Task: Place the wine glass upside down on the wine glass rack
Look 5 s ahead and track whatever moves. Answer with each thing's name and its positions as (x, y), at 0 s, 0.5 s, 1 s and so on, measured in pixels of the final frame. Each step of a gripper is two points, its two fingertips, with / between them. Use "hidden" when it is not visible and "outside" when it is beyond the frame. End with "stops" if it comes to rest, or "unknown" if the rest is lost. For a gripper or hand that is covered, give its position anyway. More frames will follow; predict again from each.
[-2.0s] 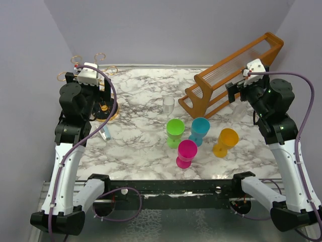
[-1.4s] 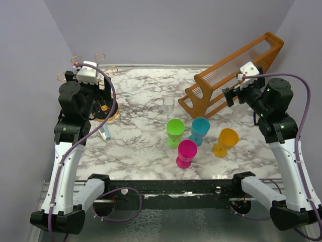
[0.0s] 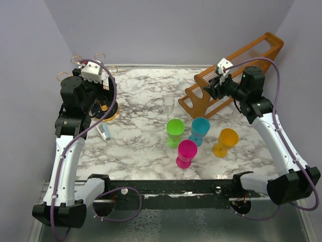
wooden shelf rack: (230, 77) (229, 76) (227, 74) (225, 73) stops
gold wire glass rack with black base: (95, 91) (95, 91) (95, 91) (95, 91) (95, 91) (95, 91) (95, 91) (95, 91) (96, 91) (100, 92) (128, 93)
robot's left gripper: (94, 79)/(116, 84) (95, 79)/(117, 84) (95, 80)/(116, 86) (94, 80)/(115, 86) (79, 74)/(102, 77) (74, 71)/(96, 71) (76, 66)/(93, 66) (77, 68)/(90, 68) (84, 67)/(90, 67) (90, 68)/(96, 68) (121, 69)/(126, 70)
robot's right gripper: (203, 87)/(208, 81) (204, 84)/(205, 83) (198, 77)/(199, 76) (189, 69)/(191, 68) (185, 71)/(203, 61) (189, 75)/(206, 61) (189, 80)/(205, 66) (187, 82)/(204, 67) (187, 84)/(203, 69) (188, 86)/(203, 71) (188, 87)/(203, 71)

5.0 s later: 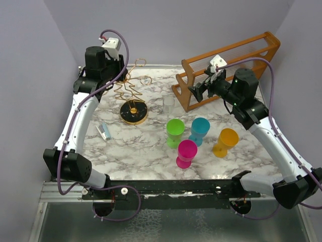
clear wine glass: (169, 109) (169, 109) (169, 109) (169, 109) (169, 109) (169, 109) (169, 105) (175, 80) (182, 57) (180, 52) (174, 55)
robot's left gripper: (120, 69)/(126, 70) (123, 71)/(128, 72) (123, 69)/(136, 74) (111, 62)/(131, 71) (106, 61)/(127, 70) (104, 62)/(125, 71) (102, 62)/(123, 71) (102, 63)/(123, 70) (111, 59)/(131, 66) (131, 58)/(145, 64) (140, 58)/(148, 61)
robot's right gripper: (188, 87)/(203, 71) (189, 96)/(201, 79) (180, 97)/(187, 84) (169, 95)/(174, 85) (168, 98)/(172, 91) (169, 99)/(170, 98) (170, 94)/(170, 93) (180, 69)/(181, 68) (195, 47)/(196, 46) (195, 41)/(197, 40) (190, 46)/(191, 45)

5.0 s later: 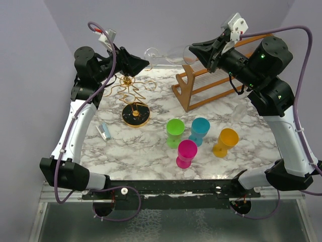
clear wine glass: (173, 55) (171, 60) (170, 61) (164, 61) (145, 49) (124, 33) (110, 26) (131, 34) (142, 51) (140, 66) (138, 70)
robot's left gripper: (141, 58)/(148, 61) (145, 60)/(148, 61) (147, 62)/(148, 62) (139, 60)/(139, 60) (117, 53)/(117, 53) (91, 32)/(92, 32) (76, 20)/(77, 20) (106, 20)/(107, 21) (127, 30)/(128, 31) (131, 45)/(131, 45) (131, 52)/(131, 52)
robot's right gripper: (190, 46)/(191, 45) (187, 49)/(188, 48) (188, 52)/(189, 50) (188, 60)/(197, 48) (197, 70)/(212, 52) (200, 82)/(212, 59) (211, 80)/(223, 57) (215, 81)/(228, 61) (214, 83)/(226, 63) (212, 86)/(223, 67) (211, 89)/(222, 70)

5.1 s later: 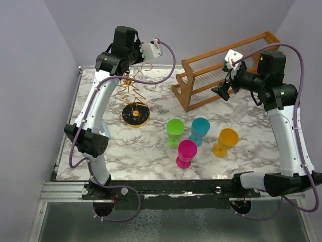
clear wine glass: (138, 71) (135, 73) (132, 76) (132, 79) (133, 80) (133, 82) (132, 84) (132, 86) (131, 87) (129, 82) (128, 75)
robot's left gripper: (131, 52)/(131, 53) (129, 55)/(129, 56) (124, 57)/(124, 58) (123, 59)/(124, 59) (123, 57)/(123, 58) (124, 58)/(125, 60) (123, 60)/(125, 64) (122, 56)/(125, 64) (122, 56)/(125, 65) (124, 57)/(128, 66) (123, 54)/(128, 64)

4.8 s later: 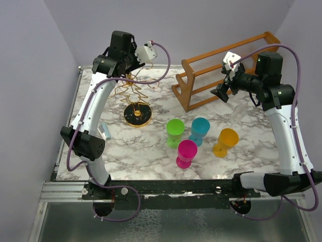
clear wine glass: (237, 115) (237, 115) (237, 115) (240, 114) (245, 111) (251, 108) (267, 76) (247, 51) (212, 46) (198, 50) (195, 53)
robot's left gripper: (124, 55)/(128, 65) (122, 50)/(128, 59) (100, 22)/(123, 30) (101, 29)/(123, 37) (102, 30)/(124, 38) (103, 32)/(125, 40) (103, 32)/(125, 40) (108, 33)/(129, 41) (143, 46)/(157, 51) (161, 54)/(167, 55) (167, 55)/(168, 55)
robot's right gripper: (211, 91)/(221, 72) (211, 90)/(222, 72) (231, 95)/(249, 83) (245, 108)/(256, 103) (241, 111)/(245, 110) (249, 101)/(250, 101) (280, 71)/(281, 70) (263, 42)/(265, 41) (223, 36)/(224, 35) (217, 36)/(218, 35) (214, 41)/(214, 40)

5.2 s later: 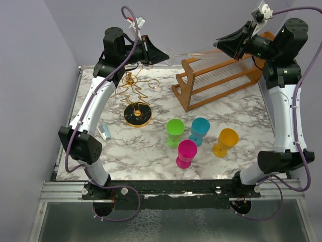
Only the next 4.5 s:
clear wine glass: (195, 55) (182, 52) (154, 38) (100, 27) (56, 31) (49, 44) (74, 60) (101, 74) (107, 80) (114, 85)
robot's left gripper: (168, 56)/(168, 56) (158, 52)/(158, 52) (125, 35)/(125, 35) (66, 27)/(67, 28) (28, 33)/(29, 33) (34, 46)/(35, 46) (68, 52)/(69, 53) (97, 59)/(97, 60) (106, 61)/(106, 62) (111, 61)/(112, 62)
robot's right gripper: (213, 42)/(214, 41) (214, 47)/(221, 36) (219, 49)/(232, 33) (210, 70)/(220, 55) (203, 102)/(209, 89) stops

